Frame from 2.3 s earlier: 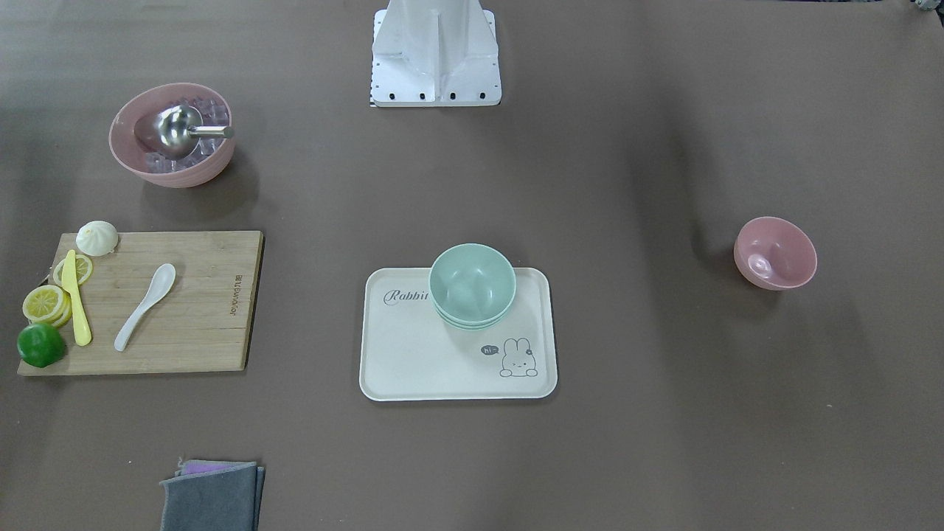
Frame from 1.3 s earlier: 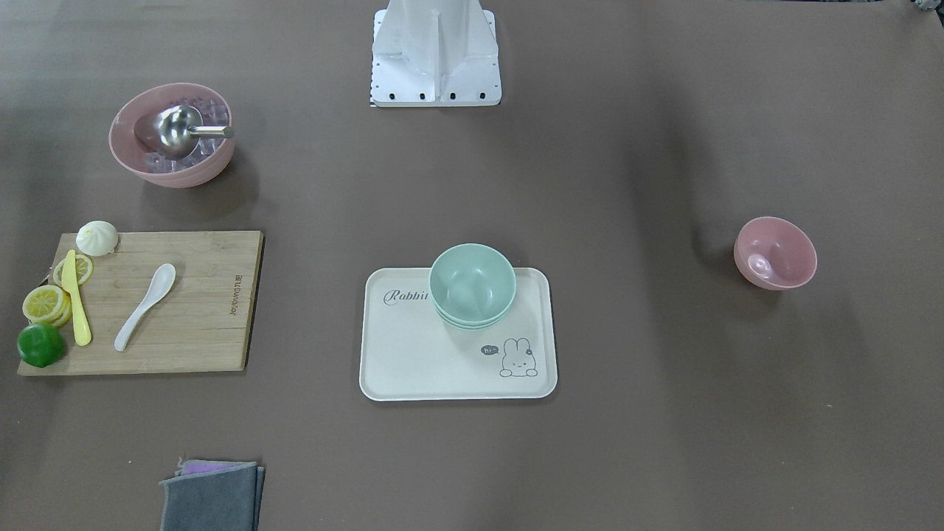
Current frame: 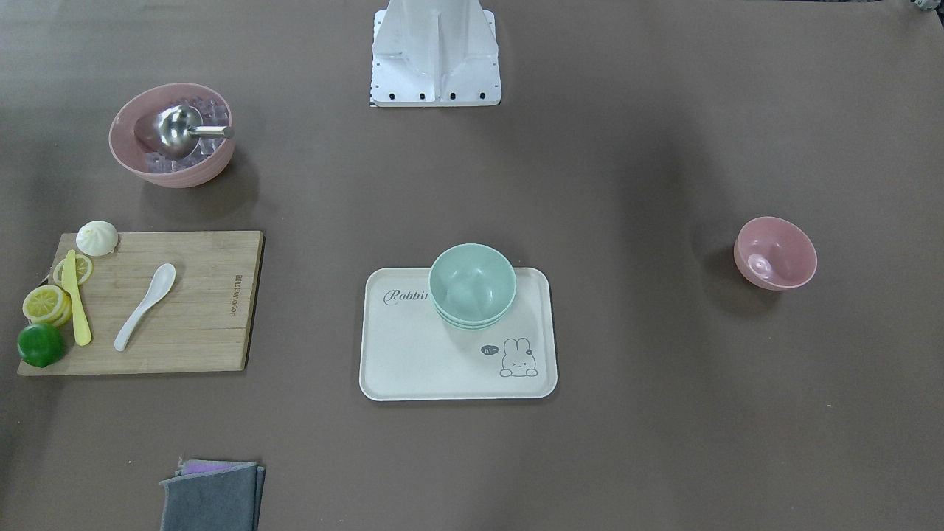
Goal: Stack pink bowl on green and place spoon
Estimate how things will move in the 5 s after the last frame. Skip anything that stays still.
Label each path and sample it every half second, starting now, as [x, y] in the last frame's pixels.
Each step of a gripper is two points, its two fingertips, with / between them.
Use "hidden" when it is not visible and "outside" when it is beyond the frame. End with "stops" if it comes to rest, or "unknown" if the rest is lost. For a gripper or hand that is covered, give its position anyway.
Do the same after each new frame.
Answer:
small pink bowl: [774, 254] [774, 254] [774, 254] [774, 254] [774, 254] [774, 254] [774, 254] [773, 254] [769, 255] [763, 258] [757, 265]
robot's left gripper: outside outside outside/[902, 229] [890, 254]/[837, 242] [855, 258]/[813, 249] [835, 259]/[810, 253] [824, 260]/[804, 255] [818, 261]/[809, 258] [817, 262]/[808, 260] [812, 261]/[811, 261] [799, 272]/[798, 272]
robot's right gripper: outside outside [62, 258]/outside stops

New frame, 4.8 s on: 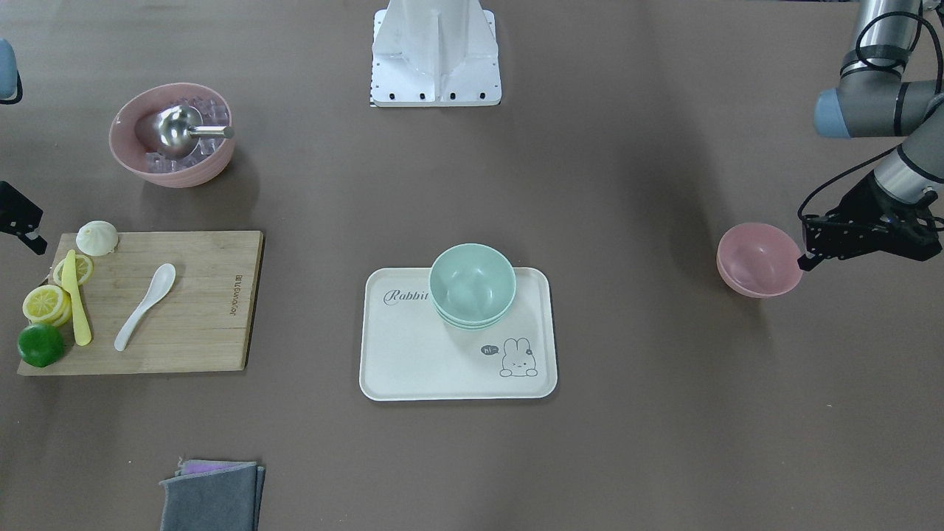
small pink bowl: [760, 260] [752, 274] [754, 282] [758, 288] [755, 288] [748, 288] [738, 289] [708, 291] [624, 280] [540, 269] [496, 269]
robot's left gripper: [805, 265]/[803, 265] [796, 279]/[795, 278] [790, 285]/[788, 285] [797, 291]/[795, 291] [813, 298]/[797, 296] [791, 296]/[776, 294] [778, 295]/[776, 295] [743, 312]/[741, 311] [657, 299]/[655, 299] [555, 269]/[553, 269] [528, 268]/[526, 268]

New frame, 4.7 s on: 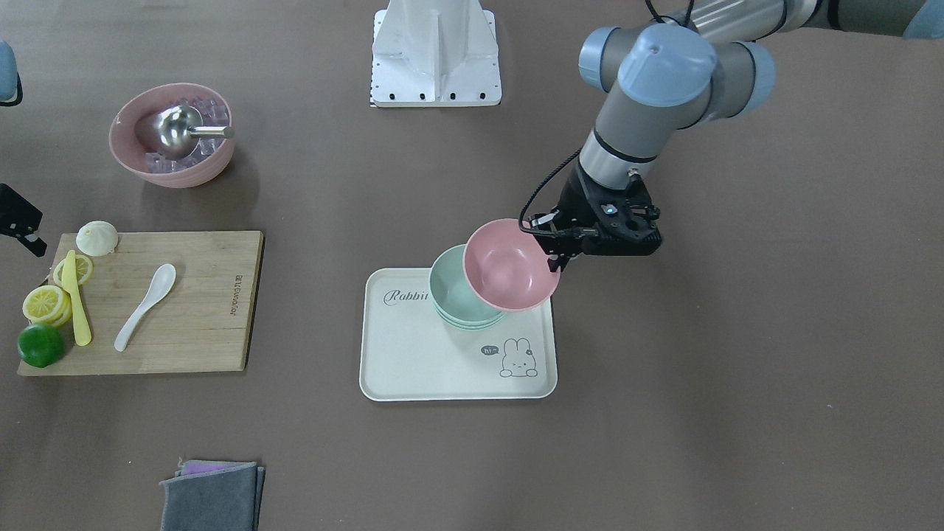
small pink bowl: [512, 265] [487, 271] [471, 276] stops
robot's left gripper: [538, 267]/[536, 267] [523, 270]/[521, 270] [515, 273]/[513, 273] [516, 278]/[514, 279] [516, 283]/[514, 283] [517, 284]/[514, 284] [532, 284]/[497, 285] [631, 266]/[576, 259] [874, 262]/[808, 247] outside outside
robot's right gripper: [65, 258]/[3, 273] [66, 258]/[4, 273] [65, 259]/[3, 273] [65, 259]/[3, 274] [65, 259]/[3, 274] [66, 259]/[4, 274] [66, 260]/[4, 275] [71, 263]/[10, 276] [94, 270]/[35, 278] [140, 283]/[84, 286] [172, 314]/[124, 308]

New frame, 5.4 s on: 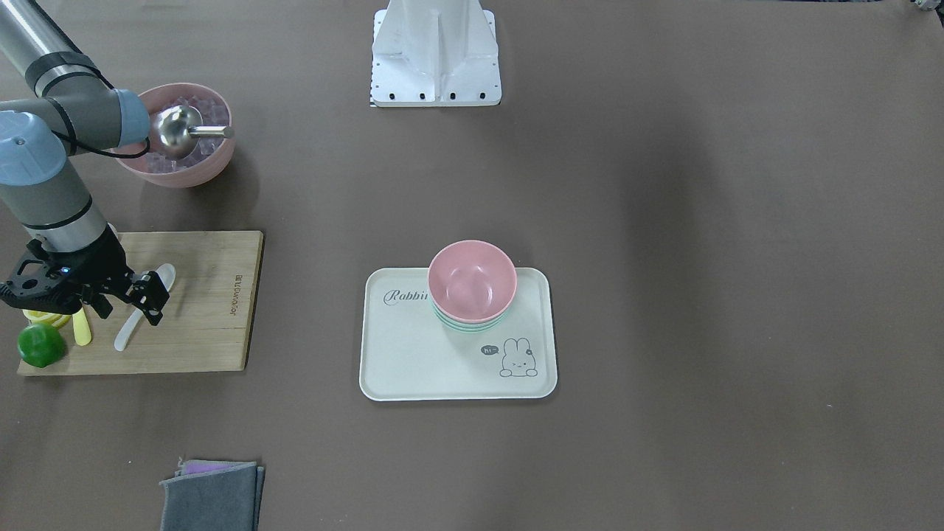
white spoon: [149, 299] [150, 300] [151, 301] [164, 304] [177, 308] [250, 293] [333, 288] [412, 293] [462, 295] stops
robot's right gripper: [174, 325]/[130, 318] [172, 333]/[140, 328] [164, 332]/[144, 328] [160, 329]/[151, 327] [175, 339]/[166, 337] [239, 334]/[230, 331] [344, 318]/[335, 313] [450, 328]/[442, 322] [444, 324]/[437, 317] [447, 315]/[439, 309] [454, 309]/[445, 303]

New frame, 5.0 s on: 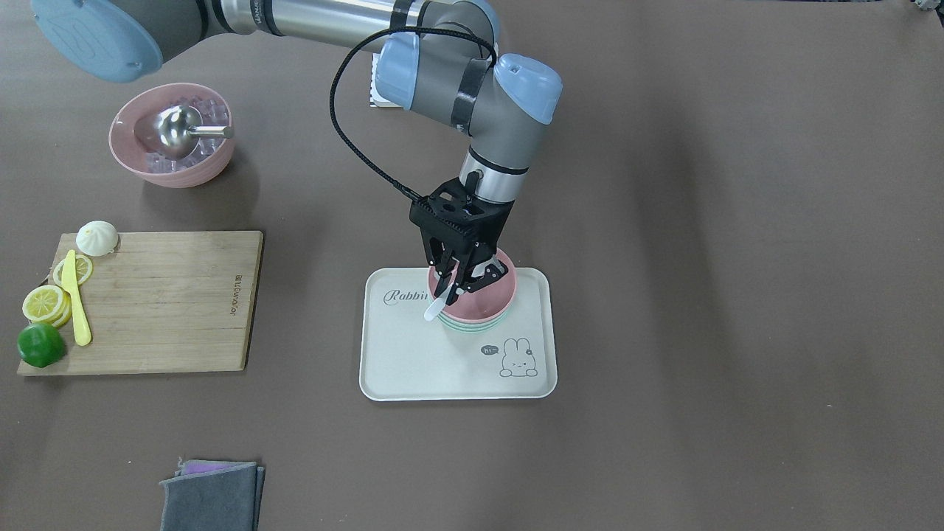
robot's right gripper: [453, 310]/[445, 303] [457, 306]/[449, 300] [460, 308]/[444, 298] [456, 314]/[406, 288] [333, 325]/[272, 315] [138, 319]/[66, 326] outside outside outside outside outside

